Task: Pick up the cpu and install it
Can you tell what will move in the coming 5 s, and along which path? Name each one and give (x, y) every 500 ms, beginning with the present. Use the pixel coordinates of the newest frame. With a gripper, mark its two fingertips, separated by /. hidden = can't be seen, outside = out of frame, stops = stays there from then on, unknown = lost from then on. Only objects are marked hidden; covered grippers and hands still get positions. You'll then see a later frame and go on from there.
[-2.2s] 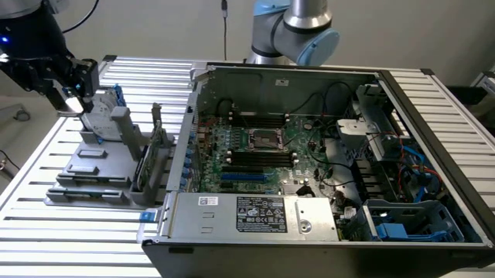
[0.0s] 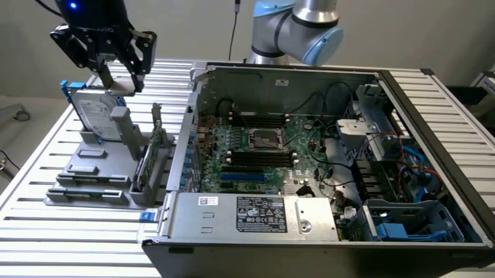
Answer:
silver CPU chip: (120, 87) (134, 87) (149, 87) (163, 87) (177, 87) (192, 85) (206, 84) (219, 84) (233, 84) (239, 84) (245, 84)
gripper: (138, 91)/(112, 89) (152, 91)/(125, 89) (165, 91)/(139, 89) (178, 91)/(152, 89) (192, 91)/(166, 89) (205, 90)/(180, 88) (219, 89)/(193, 87) (231, 89)/(207, 87) (244, 89)/(220, 87) (256, 88)/(232, 87) (261, 89)/(238, 87)

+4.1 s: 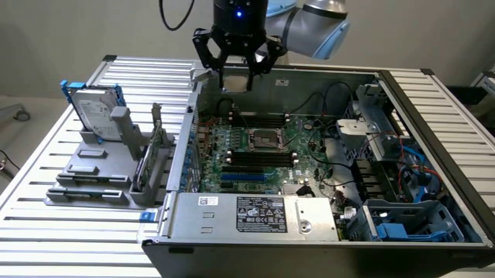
silver CPU chip: (235, 84) (240, 84) (246, 84) (250, 84) stops
gripper: (246, 89)/(222, 87) (258, 89)/(235, 87) stops

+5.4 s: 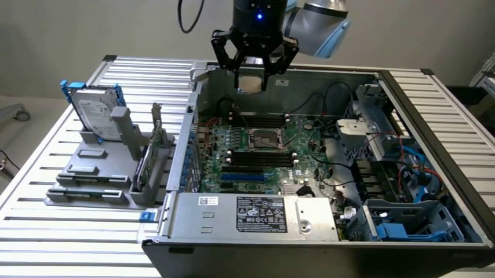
silver CPU chip: (250, 84) (250, 84) (251, 85) (254, 88) (259, 92) (264, 96) (265, 97) (266, 97) (266, 98) (265, 101) (265, 103)
gripper: (261, 89)/(238, 87) (261, 89)/(238, 87) (262, 89)/(238, 87) (266, 92)/(243, 90) (270, 96)/(247, 94) (275, 99)/(252, 97) (277, 101)/(255, 100) (277, 101)/(255, 100) (277, 102)/(255, 100) (276, 104)/(254, 103) (276, 106)/(254, 105)

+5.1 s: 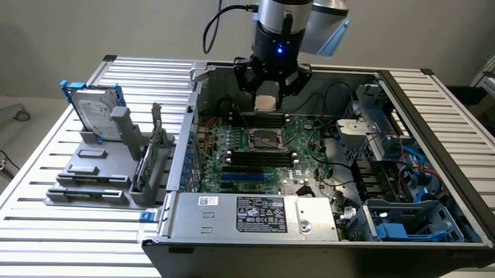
silver CPU chip: (265, 103) (267, 106) (268, 108) (269, 111) (269, 114) (269, 116) (268, 119) stops
gripper: (276, 107)/(254, 105) (277, 109)/(256, 107) (278, 111)/(258, 109) (279, 113)/(259, 112) (279, 116)/(259, 114) (279, 119)/(259, 117) (278, 121)/(259, 120) stops

